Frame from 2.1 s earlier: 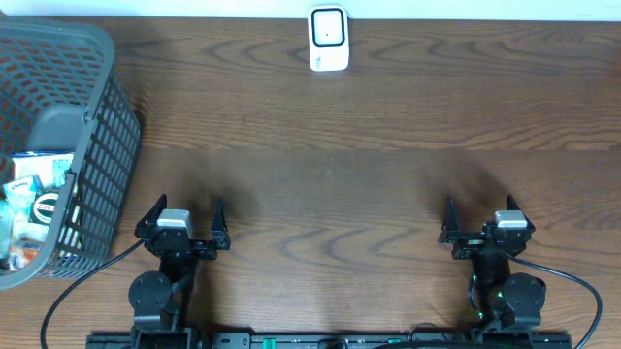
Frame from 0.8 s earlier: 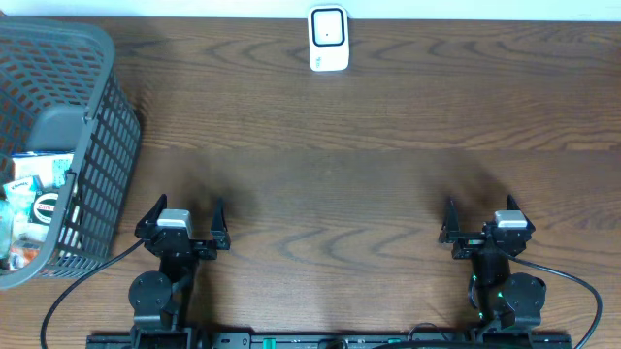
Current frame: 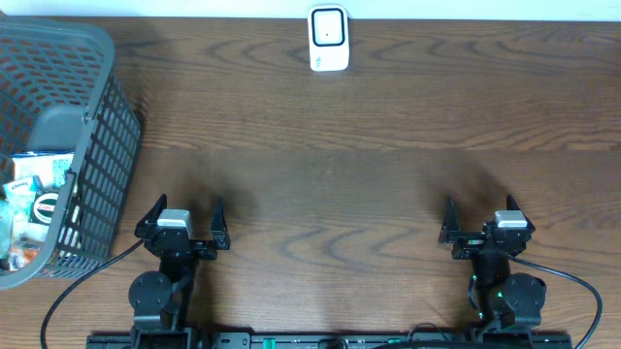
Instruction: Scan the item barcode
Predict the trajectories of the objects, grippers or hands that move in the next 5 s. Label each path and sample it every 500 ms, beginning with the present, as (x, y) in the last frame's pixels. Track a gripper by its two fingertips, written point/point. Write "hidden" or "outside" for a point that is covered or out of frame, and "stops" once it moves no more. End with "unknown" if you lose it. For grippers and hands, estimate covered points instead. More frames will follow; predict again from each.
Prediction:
robot's left gripper: (167, 197)/(219, 200) (197, 188)/(244, 205) (183, 180)/(234, 205) (172, 124)/(226, 140) (192, 127)/(243, 139) (139, 56)/(187, 42) (33, 9)/outside outside outside/(23, 160) (4, 182)/(40, 144) (41, 159)/(82, 131)

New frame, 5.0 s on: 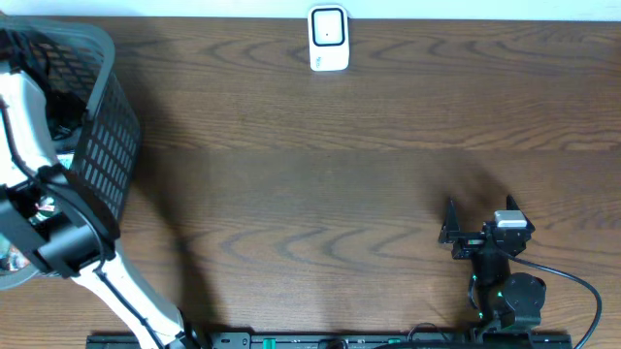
white snack bag with blue edges: (45, 196) (45, 195) (45, 194) (50, 149) (57, 112) (62, 96) (196, 83) (262, 109) (303, 145) (336, 174) (336, 174)
orange tissue pack: (23, 257) (23, 257) (23, 257) (35, 249) (43, 244) stops
teal tissue pack: hidden hidden (35, 201) (45, 189) (48, 182) stops
dark packet with round white label: (47, 207) (47, 207) hidden (96, 197) (96, 197) (96, 197) hidden hidden hidden (96, 197) (96, 197)
robot's left gripper: (41, 159)/(82, 131) (49, 179)/(92, 162) (64, 186)/(66, 185) (45, 141)/(46, 140) outside outside (172, 12)/(173, 11) (304, 74)/(306, 73) (328, 106)/(358, 97) (251, 106)/(300, 102) (283, 151)/(324, 151)

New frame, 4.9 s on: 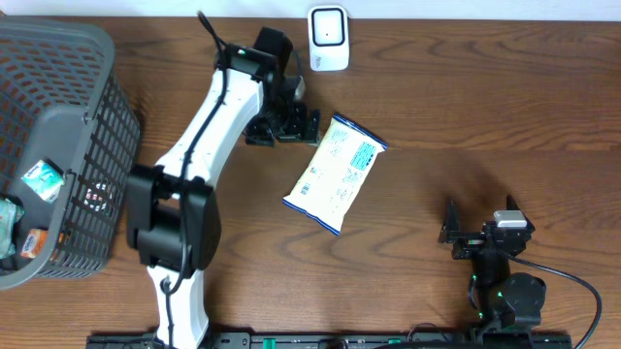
white snack bag with blue edges: (336, 174) (336, 174) (341, 153) (349, 136) (361, 144) stops
robot's left gripper: (275, 143)/(318, 144) (303, 176)/(337, 176) (330, 165)/(333, 165) (339, 143)/(341, 141) (340, 152)/(364, 136) (281, 94)/(329, 83) (120, 114)/(177, 86) outside/(44, 75) outside outside/(2, 186) outside/(29, 203)

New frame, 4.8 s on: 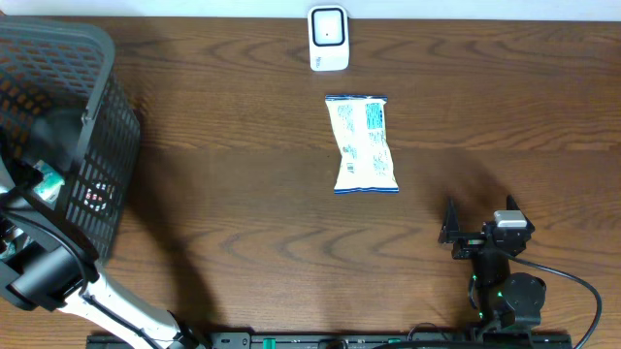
crinkled mint-green packet: (5, 227) (5, 227) (5, 228) (5, 230) (8, 233) (95, 189) (182, 145) (270, 102) (302, 133) (313, 143) (313, 143)
robot's left gripper: outside/(20, 198) outside/(35, 207) outside/(29, 199) outside/(22, 207) (9, 216)/(11, 215) outside (64, 53)/(66, 51) (259, 85)/(260, 84) (315, 129)/(320, 127) (278, 105)/(302, 97) (11, 101)/(52, 57)

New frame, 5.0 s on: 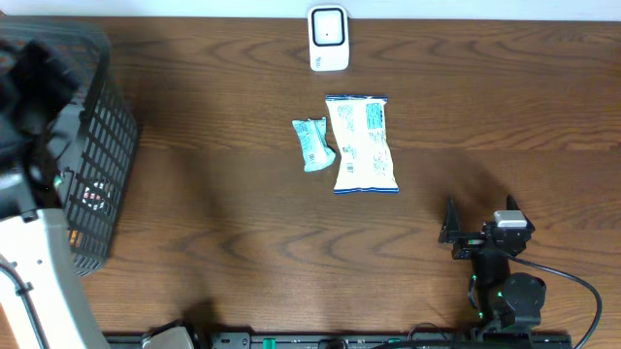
orange tissue pack: (61, 242) (61, 242) hidden hidden (10, 204) (43, 135) (179, 96) (271, 128) (282, 145) stops
robot's left gripper: (11, 101)/(52, 57) (1, 237)/(24, 188) (39, 255)/(64, 216) (58, 251)/(68, 236) (54, 241)/(56, 238) outside (211, 81)/(215, 80) (268, 128)/(280, 128) (246, 115)/(281, 114) (3, 92)/(46, 60) outside

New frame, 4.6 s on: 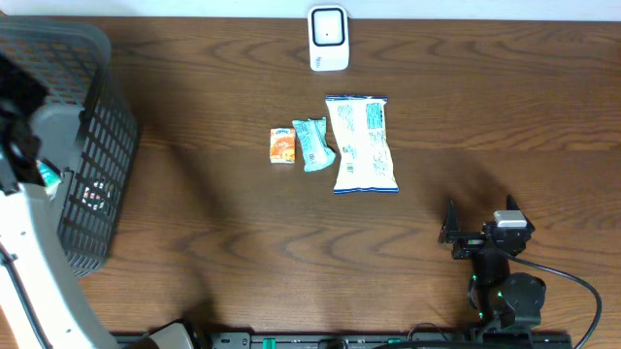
teal tissue pack: (41, 180) hidden hidden hidden hidden hidden (219, 65) (252, 130) (258, 138) stops
robot's left gripper: outside/(11, 77) outside/(11, 127) (22, 176)/(49, 151) (41, 179)/(53, 168) (35, 165)/(36, 163) (9, 70)/(10, 68) (219, 64)/(221, 63) (252, 117)/(254, 116) (239, 125)/(261, 122) (18, 66)/(61, 34) outside

